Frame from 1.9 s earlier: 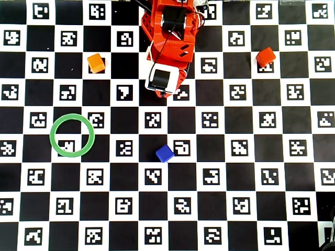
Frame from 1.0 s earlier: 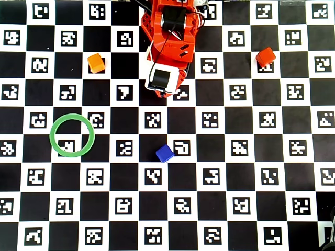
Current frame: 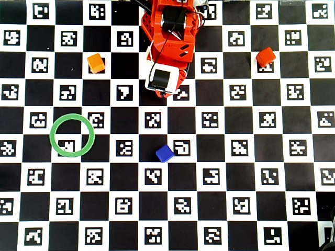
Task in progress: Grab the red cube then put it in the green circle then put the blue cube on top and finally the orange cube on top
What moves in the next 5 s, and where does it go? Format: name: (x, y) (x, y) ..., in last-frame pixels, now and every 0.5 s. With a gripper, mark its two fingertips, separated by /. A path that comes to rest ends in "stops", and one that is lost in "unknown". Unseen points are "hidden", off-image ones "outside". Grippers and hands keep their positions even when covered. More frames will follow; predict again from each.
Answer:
red robot gripper: (163, 90)/(163, 94) (163, 90)/(163, 94) (164, 90)/(163, 95) (169, 93)/(170, 98) (190, 92)/(192, 101) (213, 89)/(217, 112) (237, 85)/(244, 120) (257, 74)/(269, 112) (266, 57)/(280, 93) (266, 48)/(289, 79) (265, 48)/(293, 79)

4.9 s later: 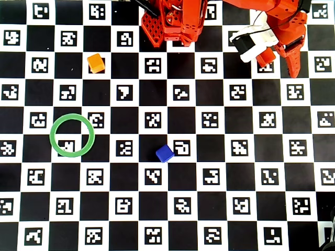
red cube: (266, 56) (266, 56) (267, 59) (268, 62) (270, 64) (271, 64) hidden hidden hidden hidden hidden
red robot gripper: (266, 48)/(294, 77) (264, 51)/(288, 83) (264, 53)/(283, 80) (265, 55)/(279, 75) (266, 57)/(279, 73) (260, 66)/(271, 83) (242, 87)/(250, 105) (203, 103)/(205, 122) (153, 110)/(150, 130) (108, 118)/(103, 137) (83, 123)/(78, 142)

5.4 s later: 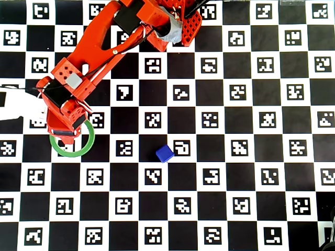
red robot gripper: (74, 125)/(69, 143) (74, 126)/(70, 145) (76, 127)/(73, 146) (76, 127)/(74, 146) (76, 127)/(75, 147) (76, 126)/(74, 151) (76, 126)/(74, 156) (76, 125)/(71, 157) (76, 120)/(65, 155) (101, 114)/(93, 151) (135, 109)/(134, 148)

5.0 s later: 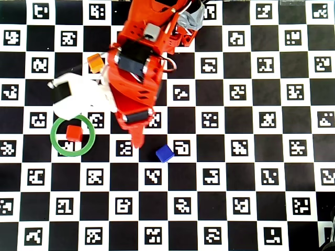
red robot gripper: (137, 109)/(137, 147) (150, 121)/(156, 158) (156, 136)/(166, 168) (160, 144)/(173, 175) (161, 146)/(176, 177) (162, 146)/(177, 177) (162, 146)/(176, 174) (163, 146)/(172, 166) (166, 142)/(174, 161) (158, 132)/(164, 150) (129, 123)/(129, 141)

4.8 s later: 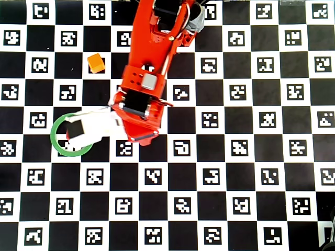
blue cube: hidden hidden (77, 120) (71, 127) (71, 132) hidden hidden hidden hidden hidden hidden
red robot gripper: (142, 126)/(145, 145) (108, 118)/(105, 136) (81, 113)/(71, 132) (74, 120)/(63, 138) (74, 126)/(65, 145) (74, 126)/(67, 145) (75, 126)/(69, 146) (75, 126)/(71, 146) (75, 125)/(72, 148) (75, 125)/(71, 156) (77, 122)/(74, 156)

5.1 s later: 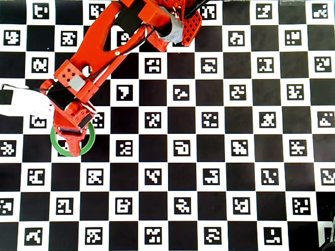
red robot gripper: (77, 122)/(75, 156) (91, 111)/(86, 147) (94, 77)/(72, 109) (98, 59)/(66, 84) (103, 54)/(73, 77) (106, 53)/(77, 75) (105, 55)/(75, 76) (105, 56)/(72, 77) (105, 58)/(79, 74) (105, 58)/(89, 69) (106, 57)/(89, 68)

